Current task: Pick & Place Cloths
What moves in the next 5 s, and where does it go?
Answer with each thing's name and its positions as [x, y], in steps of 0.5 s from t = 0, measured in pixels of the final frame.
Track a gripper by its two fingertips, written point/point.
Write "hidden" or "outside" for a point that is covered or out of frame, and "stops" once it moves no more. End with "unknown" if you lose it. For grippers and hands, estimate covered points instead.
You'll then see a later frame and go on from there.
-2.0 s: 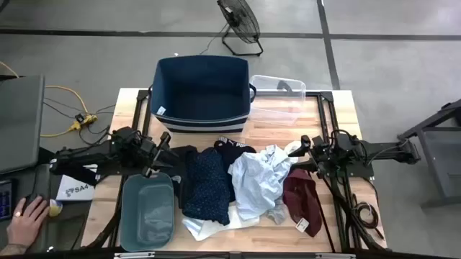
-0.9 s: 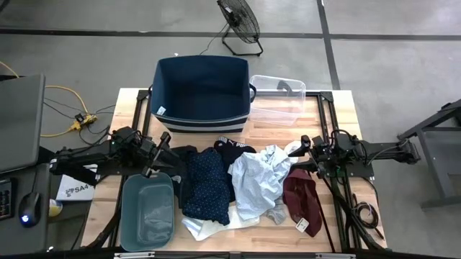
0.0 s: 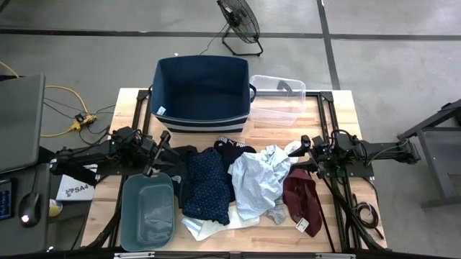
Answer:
navy polka-dot garment: [207, 187] [207, 187] [207, 187] [207, 187] [207, 187] [207, 187] [207, 187] [207, 188] [207, 189] [203, 184] [199, 166]
robot's left gripper: [179, 157]/[175, 166] [180, 156]/[175, 164] [179, 153]/[176, 160] [182, 157]/[179, 164] [186, 173]/[183, 184] [203, 174]/[201, 193] [208, 167]/[208, 186] [210, 168]/[210, 186] [210, 174]/[210, 182] [204, 179]/[204, 180] [198, 158]/[198, 159]

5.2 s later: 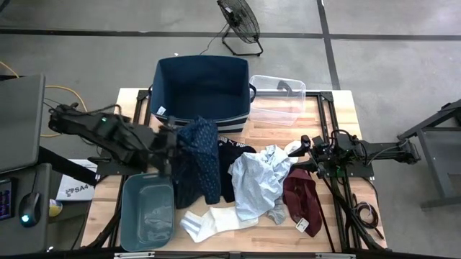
navy polka-dot garment: [198, 155] [188, 110] [183, 73] [189, 68] [200, 81] [199, 97] [200, 103] [201, 105] stops
robot's left gripper: [193, 149]/[193, 150] [179, 105]/[180, 106] [161, 57]/[162, 58] [179, 40]/[180, 40] [195, 65]/[195, 65] [205, 94]/[205, 95] [208, 104]/[208, 105] [211, 108]/[212, 109] [209, 103]/[216, 108] [211, 89]/[219, 96] [208, 90]/[215, 100]

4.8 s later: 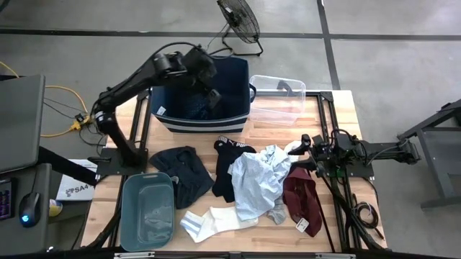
light blue garment: [259, 179] [259, 179] [259, 179] [259, 179] [259, 179] [258, 180] [257, 182] [253, 172] [245, 156] [256, 116] [275, 112]
robot's left gripper: [209, 88]/[217, 96] [203, 94]/[210, 105] [198, 113]/[202, 125] [181, 125]/[184, 135] [175, 124]/[177, 135] stops
robot's right gripper: [291, 163]/[288, 154] [292, 157]/[289, 150] [289, 151]/[290, 142] [281, 173]/[281, 163] [272, 177]/[274, 167] [262, 176]/[268, 163] [263, 177]/[266, 169] [256, 173]/[256, 173] [252, 142]/[252, 142] [272, 97]/[272, 97] [302, 99]/[301, 99]

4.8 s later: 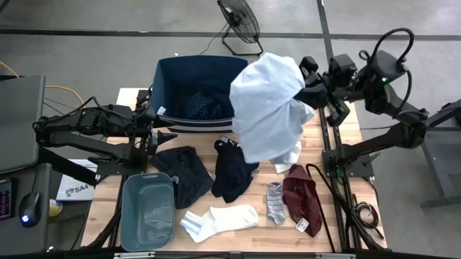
light blue garment: [269, 106] [284, 121] [256, 99] [230, 68] [212, 69] [202, 84] [205, 91] [203, 97] stops
robot's right gripper: [289, 92]/[289, 92] [314, 105]/[314, 105] [267, 74]/[267, 74] [244, 28]/[244, 27] [210, 37]/[210, 37] [197, 61]/[197, 61] [206, 72]/[206, 71] [201, 76]/[207, 73] [217, 92]/[222, 88] [263, 128]/[272, 120] [275, 157]/[284, 149]

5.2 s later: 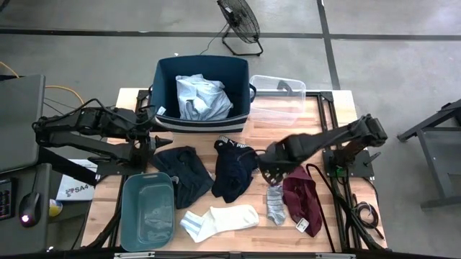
maroon garment with tag: [302, 200] [302, 200] [302, 200] [303, 199] [302, 197] [297, 187] [294, 149] [291, 111] [287, 85] [280, 91] [284, 96]
robot's left gripper: [170, 131]/[172, 141] [170, 131]/[172, 141] [169, 131]/[171, 142] [168, 132]/[171, 142] [168, 132]/[171, 142] [168, 132]/[171, 143] [169, 132]/[171, 142] [172, 127]/[175, 137] [174, 124]/[177, 133] [177, 123]/[181, 132] [178, 123]/[182, 132]
robot's right gripper: [279, 174]/[289, 166] [290, 188]/[302, 186] [295, 198]/[307, 199] [296, 199]/[308, 200] [299, 198]/[300, 198] [297, 186]/[297, 186] [295, 153]/[295, 153] [293, 106]/[293, 106] [290, 71]/[290, 71] [276, 79]/[276, 79] [281, 95]/[281, 95]

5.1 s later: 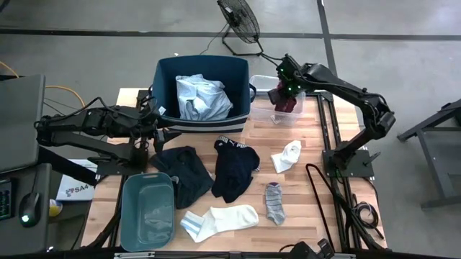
maroon garment with tag: [285, 96] [283, 100] [279, 105] stops
robot's left gripper: [177, 124]/[181, 132] [177, 124]/[181, 133] [176, 128]/[180, 137] [175, 130]/[178, 140] [175, 130]/[178, 140] [176, 132]/[178, 143] stops
robot's right gripper: [281, 96]/[281, 96] [280, 101]/[282, 100] [274, 101]/[283, 101] [276, 105]/[285, 102] [263, 136]/[270, 129] [248, 164]/[252, 154] [228, 163]/[231, 153] [232, 162]/[236, 153] [239, 169]/[244, 161] [246, 173]/[247, 172] [240, 168]/[240, 168]

